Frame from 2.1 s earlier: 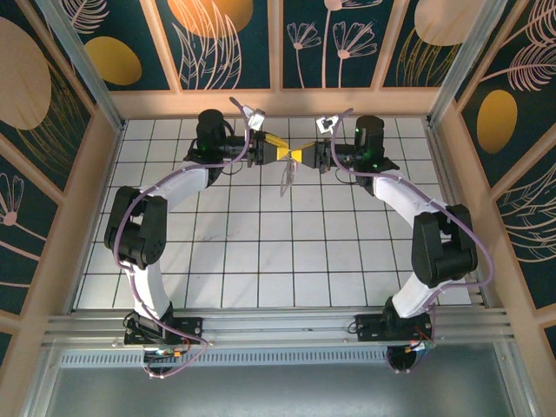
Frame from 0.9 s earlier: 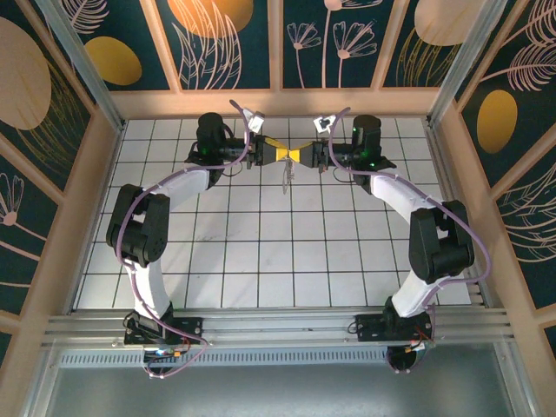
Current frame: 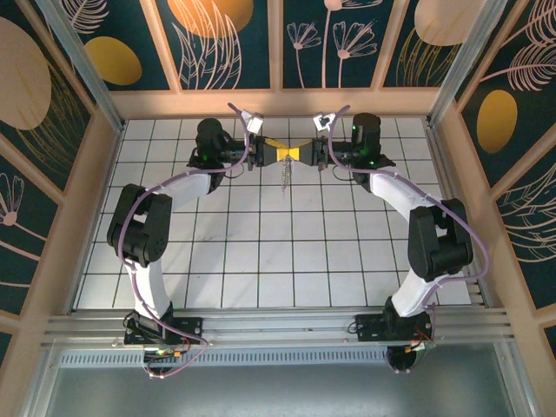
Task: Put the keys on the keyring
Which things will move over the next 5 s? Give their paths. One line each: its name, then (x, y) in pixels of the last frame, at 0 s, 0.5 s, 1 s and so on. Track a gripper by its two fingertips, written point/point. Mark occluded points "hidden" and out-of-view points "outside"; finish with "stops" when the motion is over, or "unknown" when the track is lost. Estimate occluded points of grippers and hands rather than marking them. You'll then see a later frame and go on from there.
robot's left gripper: (288, 151)/(288, 152) (289, 152)/(289, 152) (287, 160)/(287, 160) (285, 162)/(285, 162) (288, 163)/(288, 163) (288, 160)/(288, 160) (288, 159)/(288, 159) (288, 158)/(288, 158) (287, 156)/(287, 156) (284, 151)/(284, 151) (283, 148)/(283, 148)
robot's right gripper: (291, 152)/(291, 152) (291, 151)/(291, 151) (310, 157)/(314, 154) (302, 174)/(312, 168) (291, 172)/(300, 165) (290, 174)/(290, 174) (284, 178)/(284, 178) (285, 184)/(291, 179) (311, 184)/(320, 180) (309, 151)/(315, 148) (296, 149)/(299, 147)

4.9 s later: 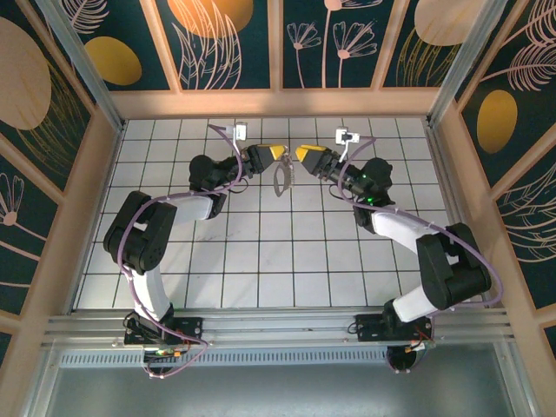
large metal keyring: (283, 175) (281, 176) (281, 178) (285, 173) (289, 166) (289, 164) (287, 166) (284, 168) (286, 169) (288, 169) (290, 178)
robot's left gripper: (283, 148)/(283, 148) (284, 149)/(284, 149) (284, 149)/(284, 149) (286, 149)/(286, 150) (276, 132)/(278, 134) (283, 138)/(284, 141) (284, 138)/(285, 141) (284, 139)/(285, 142) (287, 143)/(288, 145) (288, 144)/(288, 144) (288, 154)/(288, 154)
robot's right gripper: (299, 149)/(302, 147) (290, 149)/(293, 147) (288, 149)/(289, 148) (291, 148)/(291, 148) (302, 136)/(302, 136) (297, 144)/(297, 144) (293, 145)/(293, 145) (291, 143)/(291, 143) (291, 143)/(291, 143) (291, 143)/(291, 143) (309, 143)/(313, 142)

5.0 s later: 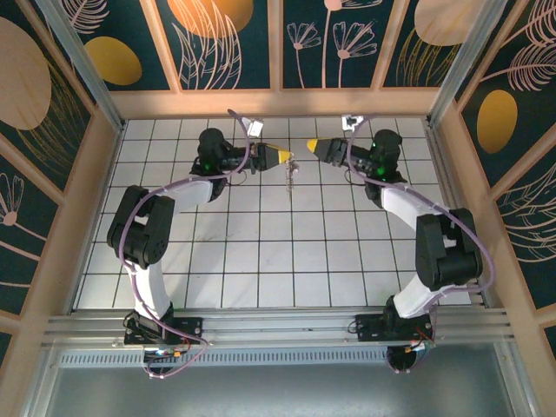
large metal keyring: (290, 178) (288, 175) (288, 175) (289, 176) (290, 177) (288, 177) (288, 177) (289, 178) (289, 178) (276, 175) (280, 176)
robot's right gripper: (309, 142)/(312, 142) (309, 166)/(317, 163) (296, 167)/(305, 162) (292, 164)/(299, 160) (293, 169)/(302, 165) (294, 161)/(298, 159) (293, 165)/(293, 165) (286, 169)/(287, 169) (293, 171)/(293, 171) (285, 175)/(285, 175) (288, 179)/(295, 173)

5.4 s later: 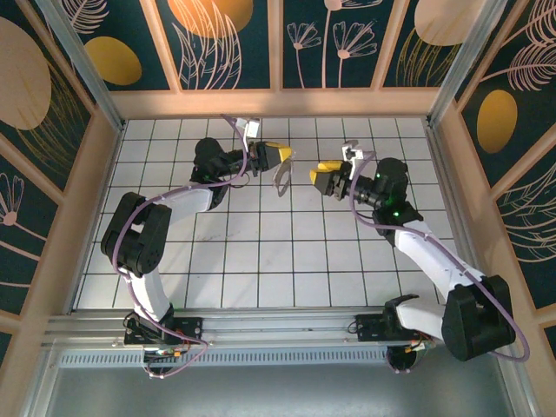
large metal keyring: (282, 176) (285, 181) (292, 180) (294, 175) (284, 178) (287, 177) (292, 174) (292, 175) (292, 176) (288, 177) (291, 173)
robot's left gripper: (290, 151)/(290, 151) (290, 150)/(290, 150) (290, 150)/(290, 150) (290, 150)/(290, 150) (291, 150)/(291, 150) (291, 151)/(291, 151) (291, 151)/(291, 151) (291, 151)/(291, 151) (291, 150)/(291, 150) (291, 150)/(291, 150) (291, 137)/(292, 139)
robot's right gripper: (311, 172)/(319, 166) (312, 157)/(318, 153) (292, 166)/(295, 163) (311, 156)/(314, 154) (294, 157)/(297, 155) (294, 163)/(300, 158) (306, 153)/(312, 148) (298, 154)/(302, 151) (295, 155)/(298, 153) (295, 153)/(295, 153) (303, 146)/(303, 146)

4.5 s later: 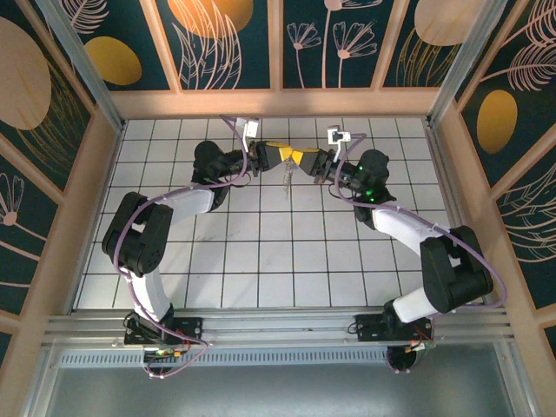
small key: (292, 164) (295, 160) (298, 156) (299, 156) (298, 159) (297, 163) (296, 164) (295, 165) (294, 165) (297, 162) (302, 158)
robot's left gripper: (291, 150)/(291, 150) (291, 138)/(292, 139) (289, 130)/(290, 132) (284, 143)/(286, 145) (286, 149)/(287, 151) (288, 148)/(289, 150) (289, 150)/(290, 152) (291, 153)/(292, 154) (291, 154)/(291, 154) (291, 148)/(291, 148) (297, 148)/(297, 148)
robot's right gripper: (295, 153)/(295, 153) (303, 146)/(303, 146) (306, 136)/(306, 136) (300, 152)/(300, 152) (298, 155)/(298, 155) (295, 154)/(295, 154) (294, 154)/(294, 154) (293, 154)/(293, 154) (293, 154)/(294, 154) (312, 159)/(317, 157) (304, 172)/(313, 169)

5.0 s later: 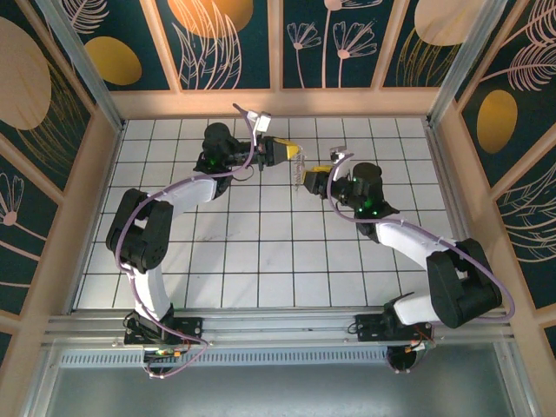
large metal keyring: (298, 172) (294, 169) (295, 169) (297, 172) (296, 169) (293, 167) (289, 165) (286, 161) (288, 153) (294, 162) (292, 162)
small key: (302, 158) (303, 155) (302, 155) (302, 152) (301, 150) (301, 150) (301, 151) (300, 150) (299, 146) stops
robot's left gripper: (297, 148)/(297, 148) (297, 147)/(297, 147) (297, 146)/(297, 146) (297, 144)/(297, 144) (297, 144)/(297, 144) (298, 145)/(298, 145) (298, 142)/(298, 142) (298, 141)/(298, 141) (297, 138)/(297, 138) stops
robot's right gripper: (304, 172)/(313, 169) (298, 163)/(310, 159) (299, 163)/(310, 159) (313, 167)/(323, 162) (298, 165)/(309, 159) (301, 157)/(306, 154) (301, 158)/(301, 158) (295, 164)/(295, 164) (287, 165)/(294, 161) (319, 164)/(328, 160) (313, 140)/(320, 139)

